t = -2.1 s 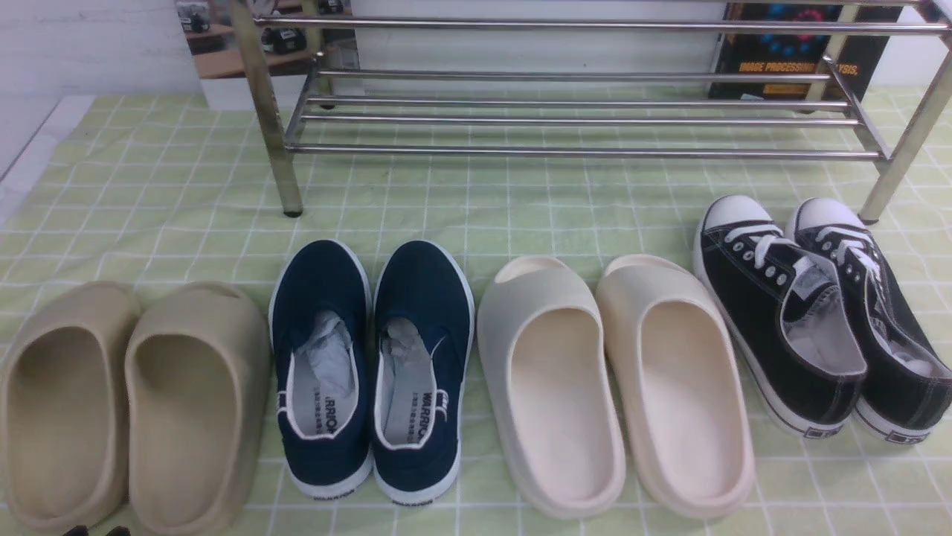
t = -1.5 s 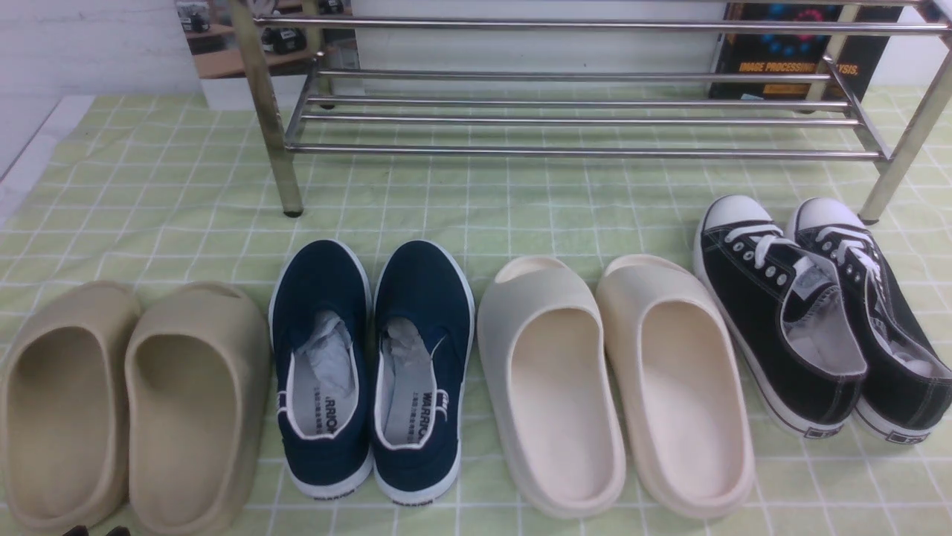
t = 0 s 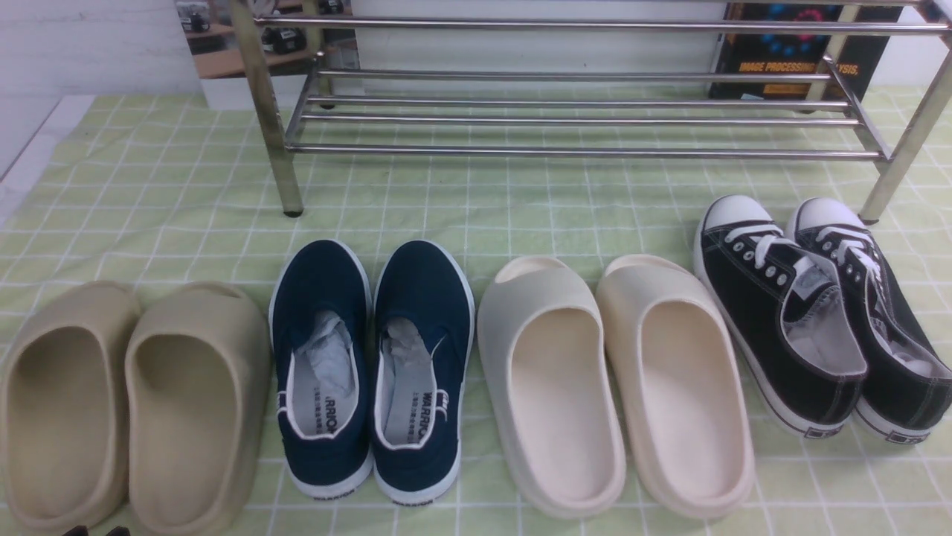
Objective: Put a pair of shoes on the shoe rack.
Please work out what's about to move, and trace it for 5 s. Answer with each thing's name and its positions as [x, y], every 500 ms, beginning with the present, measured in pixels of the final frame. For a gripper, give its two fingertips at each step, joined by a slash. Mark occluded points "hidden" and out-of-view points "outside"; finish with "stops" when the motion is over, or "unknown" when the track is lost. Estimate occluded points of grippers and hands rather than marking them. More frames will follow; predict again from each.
black lace-up sneaker: [778, 314] [778, 314] [778, 314] [778, 314] [786, 278] [791, 191] [731, 135] [696, 117] [689, 113] stops
robot's right gripper: outside outside outside [744, 308]/[802, 294] [750, 350]/[753, 350] [750, 221]/[753, 221] [705, 162]/[707, 162] [661, 134]/[667, 134] [649, 84]/[701, 80] outside [851, 292]/[928, 281]

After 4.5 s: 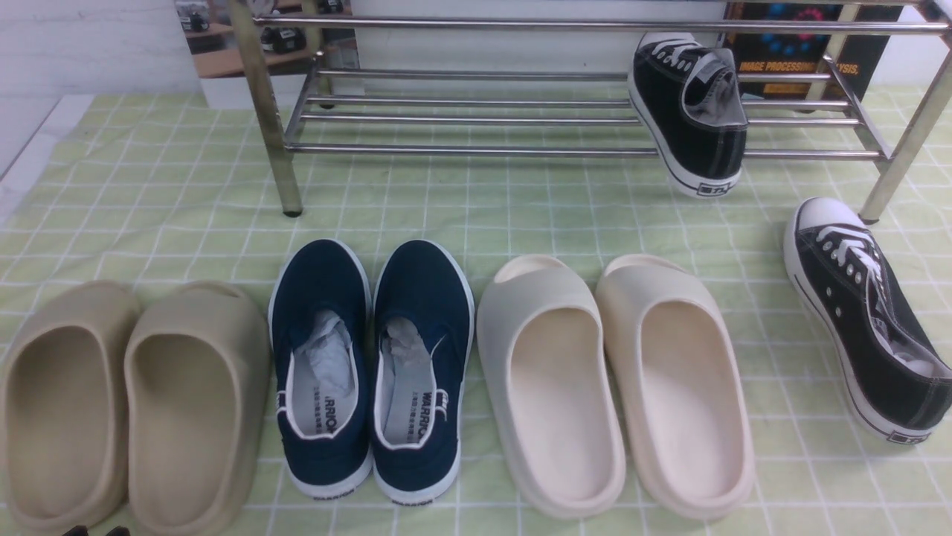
black lace-up sneaker: [870, 319] [870, 319] [884, 306] [904, 243] [813, 137] [784, 112] [790, 107] [790, 108] stops
robot's right gripper: outside [851, 292]/[928, 281] [848, 353]/[887, 353] [877, 247]/[886, 247] [782, 145]/[789, 144] [751, 131]/[759, 129] [743, 90]/[800, 83] [770, 126]/[820, 118] [797, 137]/[799, 136] [786, 127]/[818, 119] [838, 37]/[890, 29]

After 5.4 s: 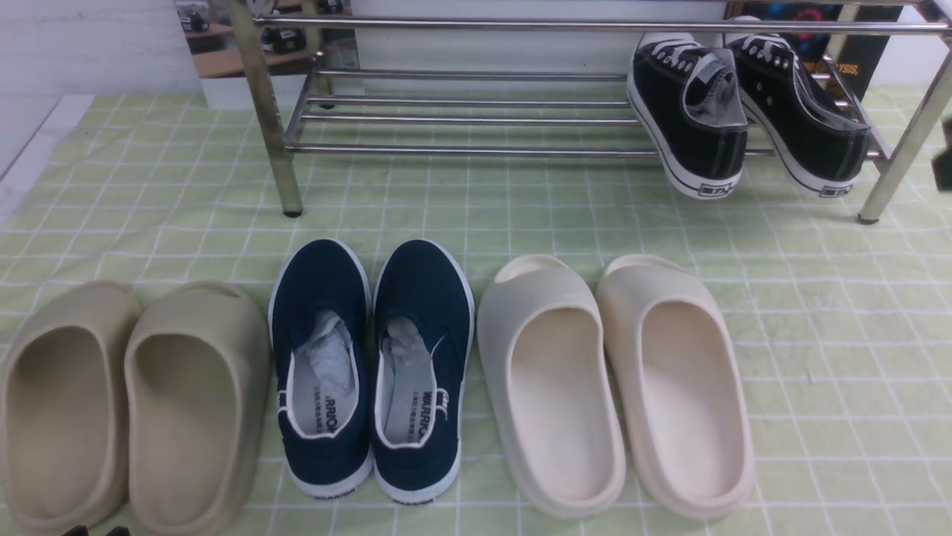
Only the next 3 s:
robot's right gripper: [933, 176]/[933, 176] outside outside outside stops

